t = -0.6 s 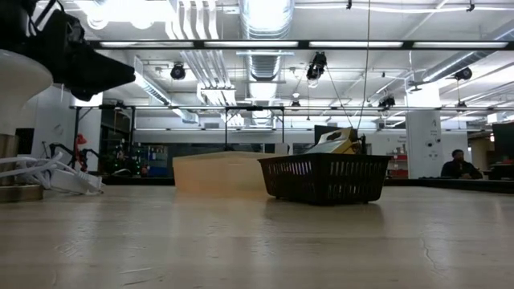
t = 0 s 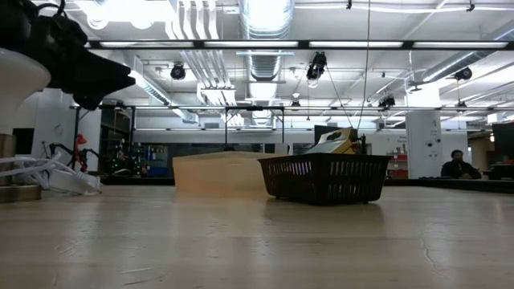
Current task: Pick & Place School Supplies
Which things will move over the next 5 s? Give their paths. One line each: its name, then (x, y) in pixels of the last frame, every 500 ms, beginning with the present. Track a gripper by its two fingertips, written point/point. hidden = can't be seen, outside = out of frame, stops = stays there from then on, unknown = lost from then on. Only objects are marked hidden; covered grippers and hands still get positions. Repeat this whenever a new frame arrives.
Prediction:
white power strip with cord: (55, 176) (46, 175) (40, 175) stops
robot's left gripper: (132, 85)/(127, 77) (121, 78)/(108, 66) (135, 87)/(132, 80) stops
robot's right gripper: outside outside outside outside outside outside outside outside/(404, 9) (384, 59)/(377, 71) (378, 86)/(376, 99) (404, 1)/(396, 16)

